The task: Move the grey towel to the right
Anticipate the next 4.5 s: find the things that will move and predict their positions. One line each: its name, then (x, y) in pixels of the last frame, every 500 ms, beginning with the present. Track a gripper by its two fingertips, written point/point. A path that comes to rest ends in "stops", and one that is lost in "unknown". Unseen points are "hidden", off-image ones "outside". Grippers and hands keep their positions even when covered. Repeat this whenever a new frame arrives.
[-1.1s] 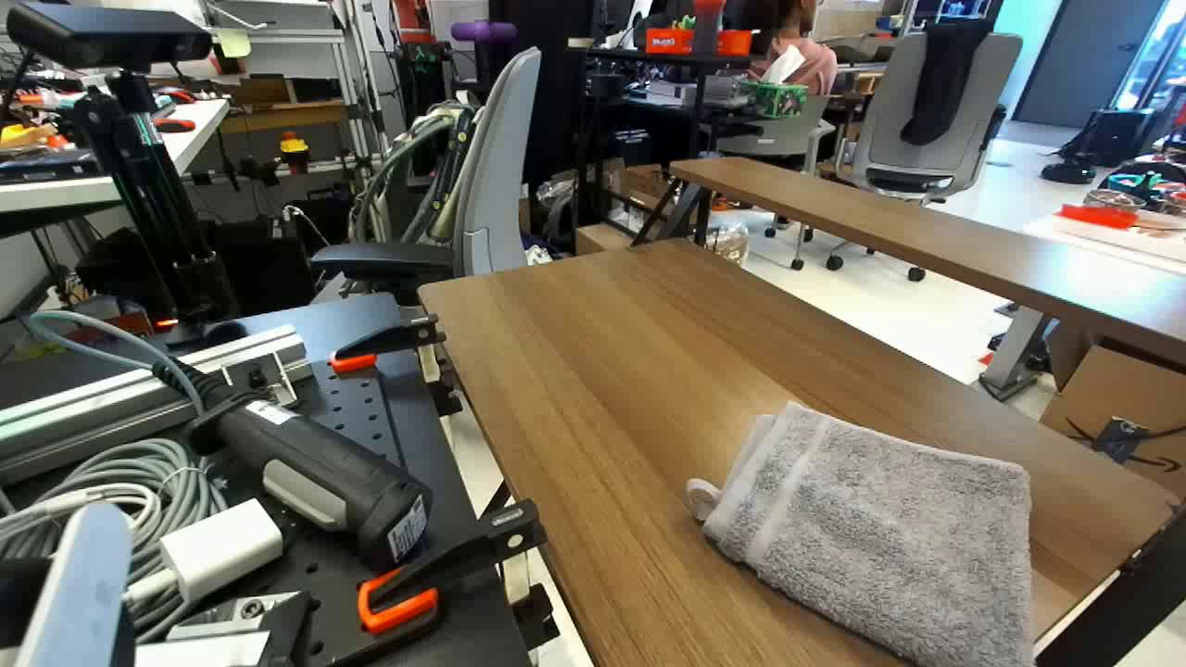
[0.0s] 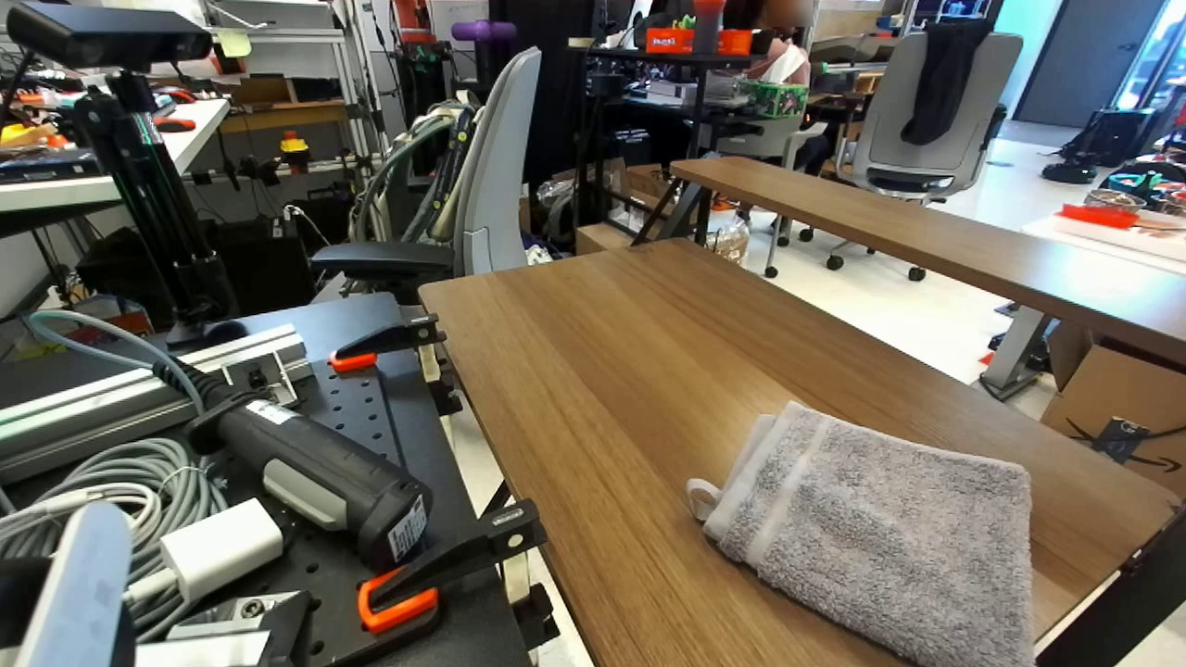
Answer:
grey towel: (880, 526) (880, 526) (880, 526) (880, 526) (880, 526) (869, 520) (799, 463) (691, 372) (614, 317) (606, 304)
gripper: outside (588, 123)/(567, 93) (749, 267)/(719, 221) (878, 384)/(838, 314) (884, 522)/(856, 426) (842, 595)/(826, 493) (771, 523)/(761, 445) (666, 422)/(659, 371) (597, 360)/(590, 322) (600, 322)/(591, 288)

